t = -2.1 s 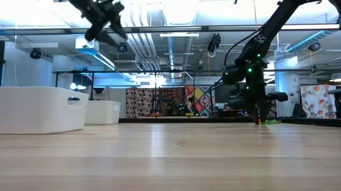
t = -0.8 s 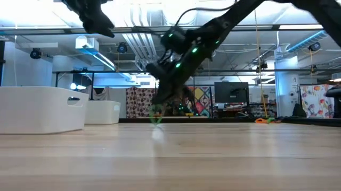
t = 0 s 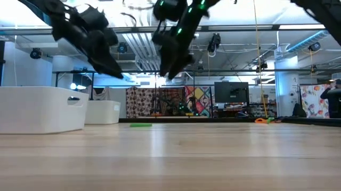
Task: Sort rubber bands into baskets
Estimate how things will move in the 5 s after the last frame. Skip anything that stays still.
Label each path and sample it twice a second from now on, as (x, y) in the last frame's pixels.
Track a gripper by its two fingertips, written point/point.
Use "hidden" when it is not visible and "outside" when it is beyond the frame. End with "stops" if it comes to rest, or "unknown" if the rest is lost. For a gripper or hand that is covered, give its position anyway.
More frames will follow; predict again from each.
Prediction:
green rubber band: (141, 125) (141, 125) (141, 125) (137, 121) (128, 111) (120, 103) hidden hidden hidden hidden hidden
green rubber band: (270, 121) (270, 121) (270, 121) (270, 121) (270, 121) (270, 121) (270, 121) (270, 121) (265, 120) (256, 118) (243, 115)
orange rubber band: (263, 121) (263, 121) (263, 121) (263, 121) (263, 121) (263, 121) (263, 121) (263, 121) (258, 120) (251, 120) (239, 116)
robot's left gripper: (122, 76)/(120, 70) (130, 98)/(130, 95) (138, 111)/(140, 110) (141, 128)/(143, 129) (138, 130)/(138, 130) (120, 91)/(120, 91) (93, 103)/(93, 103) (90, 110)/(93, 111) (78, 102)/(88, 104) (95, 94)/(104, 95) (100, 74)/(109, 72)
robot's right gripper: (160, 83)/(167, 85) (186, 32)/(194, 34) (192, 26)/(199, 28) (205, 36)/(210, 37) (213, 45)/(218, 44) (221, 49)/(226, 45) (245, 80)/(255, 75) (263, 108)/(277, 104) (264, 121)/(276, 119) (268, 125)/(269, 124) (243, 117)/(243, 117)

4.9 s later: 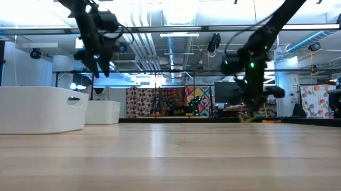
green rubber band: (249, 117) (218, 109) (187, 101) (182, 120) (180, 131) (179, 127) (179, 131) (187, 131) (195, 122) (179, 124) (163, 126)
orange rubber band: (245, 119) (219, 107) (193, 94) (176, 120) (166, 135) (167, 135) (169, 134) (175, 134) (193, 132) (183, 133) (173, 133)
robot's left gripper: (98, 78)/(107, 77) (127, 55)/(134, 46) (140, 51)/(143, 40) (128, 61)/(123, 44) (118, 80)/(113, 66) (123, 74)/(120, 58) (124, 74)/(121, 59) (124, 74)/(121, 59) (124, 71)/(121, 56) (107, 75)/(103, 62) (131, 85)/(130, 75)
robot's right gripper: (253, 119)/(253, 119) (210, 118)/(210, 118) (196, 103)/(196, 103) (175, 113)/(177, 113) (192, 122)/(196, 121) (193, 143)/(195, 143) (193, 142)/(194, 143) (193, 144)/(196, 145) (199, 121)/(199, 121) (150, 105)/(150, 105) (160, 114)/(166, 116)

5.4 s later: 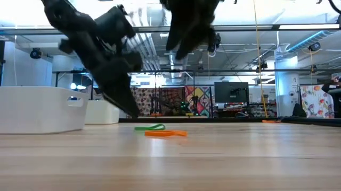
green rubber band: (150, 127) (150, 127) (150, 127) (129, 103) (104, 95) (92, 100) hidden hidden hidden hidden hidden
robot's left gripper: (138, 116)/(139, 114) (138, 131)/(141, 131) (140, 130)/(140, 130) (134, 92)/(134, 92) (96, 91)/(96, 91) (86, 98)/(86, 98) (84, 102)/(86, 103) (92, 86)/(95, 87) (125, 64)/(114, 58) (169, 99)/(163, 94) (168, 139)/(167, 141)
robot's right gripper: (168, 62)/(176, 69) (166, 33)/(175, 44) (187, 1)/(194, 10) outside/(194, 5) outside outside outside/(214, 13) (193, 34)/(201, 45) (208, 52)/(214, 58) (210, 52)/(217, 58) (209, 51)/(217, 58)

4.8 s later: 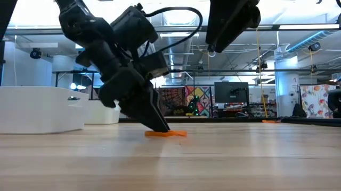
orange rubber band: (166, 133) (155, 126) (104, 96) (42, 80) hidden hidden hidden hidden hidden hidden hidden
robot's left gripper: (169, 132)/(167, 133) (165, 140)/(165, 140) (110, 86)/(110, 86) (49, 76)/(49, 76) (36, 95)/(36, 95) (33, 101)/(33, 100) (55, 67)/(58, 63) (95, 46)/(96, 38) (142, 33)/(142, 25) (116, 38)/(114, 30) (127, 49)/(127, 43)
robot's right gripper: (209, 51)/(217, 58) (209, 50)/(218, 58) (205, 48)/(214, 56) (194, 40)/(205, 51) (193, 39)/(203, 51) (193, 39)/(203, 51) (192, 39)/(203, 50) (192, 39)/(203, 51) (192, 39)/(203, 50) (159, 14)/(171, 28) (209, 70)/(220, 70)

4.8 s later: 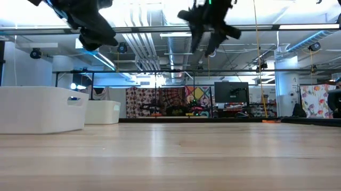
orange rubber band: (271, 121) (271, 121) (271, 121) (271, 121) (271, 121) (272, 121) (234, 115) (191, 104) (167, 118) (163, 131) (163, 131)
black rubber band: (275, 121) (275, 121) (275, 121) (275, 121) (275, 121) (275, 121) (241, 118) (199, 118) (161, 127) (148, 133) (148, 133)
robot's left gripper: (116, 45)/(114, 39) (139, 55)/(140, 50) (155, 61)/(158, 56) (153, 48)/(156, 43) (149, 46)/(152, 42) (144, 43)/(146, 39) (142, 50)/(143, 46) (132, 63)/(134, 61) (134, 60)/(134, 56) (127, 56)/(125, 51) (144, 84)/(145, 80)
robot's right gripper: (190, 54)/(202, 57) (233, 91)/(242, 90) (257, 111)/(264, 110) (261, 122)/(264, 121) (264, 122)/(268, 121) (268, 129)/(271, 129) (245, 120)/(245, 120) (174, 101)/(174, 101) (160, 79)/(165, 87) (161, 97)/(172, 105) (165, 71)/(175, 82)

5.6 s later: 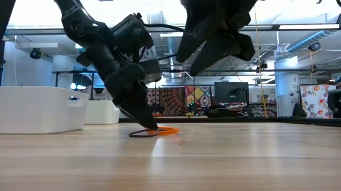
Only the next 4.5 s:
orange rubber band: (163, 131) (145, 131) (120, 122) (83, 98) (45, 58) hidden hidden hidden hidden hidden
black rubber band: (148, 133) (144, 134) (137, 134) (130, 133) stops
robot's left gripper: (156, 131)/(156, 130) (141, 138)/(141, 138) (117, 138)/(117, 138) (83, 92)/(83, 92) (52, 56)/(52, 56) (38, 103)/(38, 103) (30, 94)/(32, 94) (108, 66)/(109, 54) (142, 111)/(146, 109) (141, 137)/(148, 138)
robot's right gripper: (180, 68)/(191, 78) (175, 100)/(182, 102) (150, 139)/(151, 139) (162, 163)/(162, 163) (160, 161)/(160, 161) (146, 138)/(146, 138) (158, 67)/(158, 67) (184, 37)/(184, 37) (246, 31)/(246, 32) (288, 22)/(288, 22)

